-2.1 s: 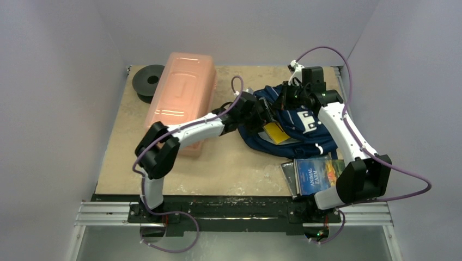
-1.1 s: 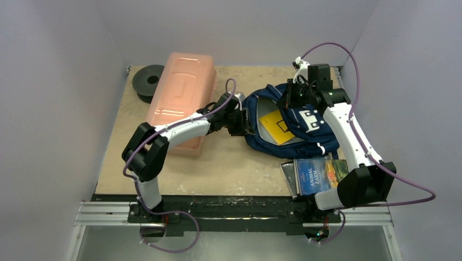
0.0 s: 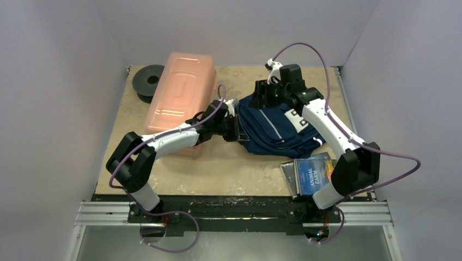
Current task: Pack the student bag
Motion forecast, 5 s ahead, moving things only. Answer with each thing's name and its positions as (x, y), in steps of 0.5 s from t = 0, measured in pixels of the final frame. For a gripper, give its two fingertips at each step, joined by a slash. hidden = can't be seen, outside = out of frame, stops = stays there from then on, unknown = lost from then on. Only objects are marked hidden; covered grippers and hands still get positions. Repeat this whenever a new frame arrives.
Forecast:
navy blue backpack: (282, 125) (279, 123) (279, 121) (279, 120) (280, 120) (285, 121) (288, 120) stops
robot's left gripper: (249, 140)/(249, 140) (225, 138)/(233, 139) (214, 136)/(223, 138) (221, 132)/(229, 134) (199, 119)/(209, 118) (231, 85)/(237, 84) (245, 107)/(253, 107) (249, 107)/(254, 111) (251, 115)/(254, 119) (252, 114)/(255, 117) (255, 111)/(259, 116)
robot's right gripper: (251, 104)/(262, 102) (243, 102)/(250, 103) (231, 107)/(240, 106) (242, 123)/(257, 115) (250, 127)/(250, 126) (260, 123)/(260, 123) (266, 121)/(266, 121) stops

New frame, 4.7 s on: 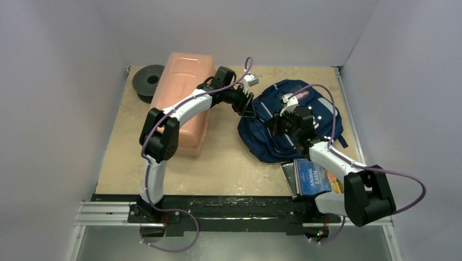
navy blue backpack: (289, 121) (289, 121) (289, 122) (289, 122) (287, 123) (283, 124) (280, 125) (278, 123) stops
robot's left gripper: (253, 111)/(257, 116) (255, 112)/(260, 118) (257, 115)/(259, 118) (252, 118)/(254, 122) (250, 122)/(250, 122) (242, 124)/(242, 124) (242, 128)/(243, 128) (241, 130)/(241, 130) (244, 135)/(244, 136) (248, 139)/(248, 140) (245, 140)/(249, 140)
robot's right gripper: (266, 122)/(266, 122) (267, 122)/(267, 122) (267, 122)/(267, 122) (265, 124)/(265, 124) (264, 125)/(264, 124) (254, 122)/(262, 121) (248, 115)/(257, 118) (246, 112)/(247, 113) (240, 102)/(245, 106) (264, 125)/(278, 129) (249, 139)/(262, 141)

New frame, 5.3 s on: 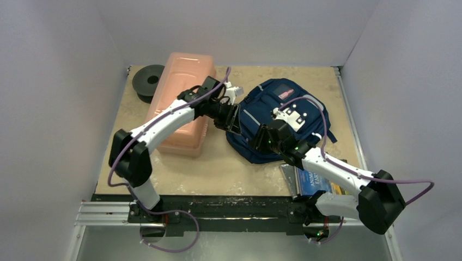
navy blue backpack: (278, 120) (278, 120) (278, 120) (278, 120) (277, 119) (272, 113) (265, 105) (260, 101) stops
robot's left gripper: (237, 133)/(241, 134) (228, 134)/(233, 136) (239, 132)/(243, 131) (243, 132)/(249, 127) (244, 133)/(244, 133) (243, 107)/(243, 107) (241, 94)/(241, 94) (238, 89)/(238, 89) (239, 79)/(239, 79) stops
robot's right gripper: (250, 143)/(256, 144) (245, 146)/(249, 147) (248, 143)/(248, 143) (248, 142)/(248, 142) (250, 142)/(250, 142) (267, 135)/(267, 135) (286, 130)/(286, 130) (288, 124)/(302, 132) (276, 134)/(281, 134) (270, 133)/(279, 133) (271, 130)/(272, 130)

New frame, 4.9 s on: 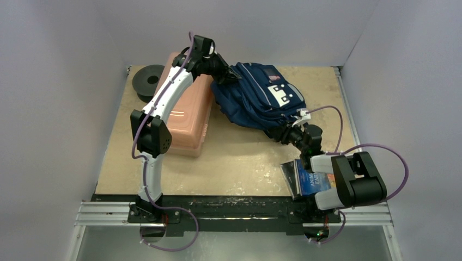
navy blue backpack: (258, 98) (264, 104) (279, 116) (282, 118) (282, 118) (282, 118) (279, 118) (276, 118) (276, 109) (282, 103) (283, 104)
robot's left gripper: (241, 78)/(241, 78) (242, 84)/(242, 84) (242, 110)/(251, 108) (247, 142)/(256, 149) (256, 143)/(263, 148) (256, 145)/(263, 152) (260, 149)/(260, 149) (250, 146)/(250, 146) (248, 136)/(248, 136) (252, 131)/(252, 131) (260, 138)/(260, 138)
robot's right gripper: (270, 129)/(273, 129) (261, 134)/(261, 134) (258, 145)/(258, 145) (260, 146)/(260, 146) (262, 146)/(262, 146) (263, 147)/(263, 147) (264, 144)/(265, 148) (274, 137)/(284, 152) (293, 131)/(293, 131) (297, 115)/(310, 122) (281, 127)/(289, 140)

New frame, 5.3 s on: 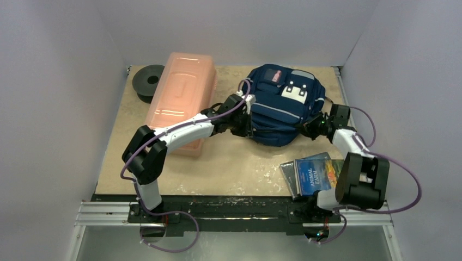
navy blue backpack: (283, 105) (274, 101) (266, 99) (264, 99) (265, 101) (266, 102) (266, 102) (266, 102) (266, 102) (266, 102) (261, 98)
Animal Farm book: (324, 177) (324, 177) (324, 177) (324, 177) (324, 177) (324, 177) (324, 177) (324, 177) (323, 177) (306, 166) (292, 160)
Nineteen Eighty-Four book: (310, 175) (310, 175) (310, 175) (310, 175) (310, 175) (310, 175) (310, 175) (310, 175) (310, 175) (300, 170) (293, 165)
robot's left gripper: (251, 135)/(251, 135) (251, 127)/(251, 127) (256, 136)/(256, 136) (241, 132)/(241, 132) (232, 126)/(243, 130) (271, 118)/(283, 125) (255, 136)/(266, 143) (255, 139)/(265, 145) (255, 140)/(265, 146) (251, 135)/(261, 139) (260, 145)/(270, 149)
robot's right gripper: (296, 127)/(296, 127) (296, 116)/(304, 124) (293, 122)/(293, 122) (303, 113)/(303, 113) (306, 107)/(306, 107) (317, 105)/(334, 118) (350, 161)/(352, 184) (365, 179)/(359, 199) (356, 183)/(346, 202) (322, 146)/(325, 166) (308, 134)/(320, 151)

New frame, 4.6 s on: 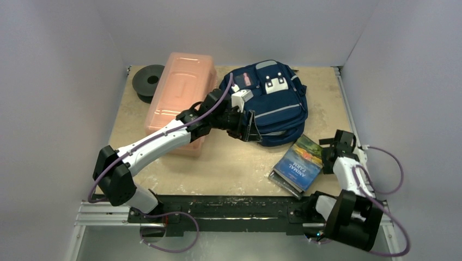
Animal Farm book: (301, 163) (292, 160) (291, 160) (288, 158) (287, 149) (283, 131) (271, 89) (271, 72) (305, 86) (321, 102) (314, 114)
robot's left gripper: (251, 135)/(261, 139) (260, 145)/(270, 150) (261, 159)/(272, 164) (267, 161)/(277, 165) (272, 162)/(272, 162) (258, 123)/(259, 123) (250, 79)/(250, 79) (261, 86)/(261, 86) (250, 107)/(261, 113) (268, 115)/(275, 125) (273, 118)/(276, 120)
robot's right gripper: (321, 146)/(324, 165) (308, 134)/(320, 151) (301, 144)/(314, 159) (296, 146)/(307, 159) (296, 149)/(308, 161) (298, 111)/(312, 121) (268, 99)/(269, 109) (271, 86)/(268, 94) (312, 83)/(313, 84) (318, 116)/(319, 117) (312, 126)/(313, 126)

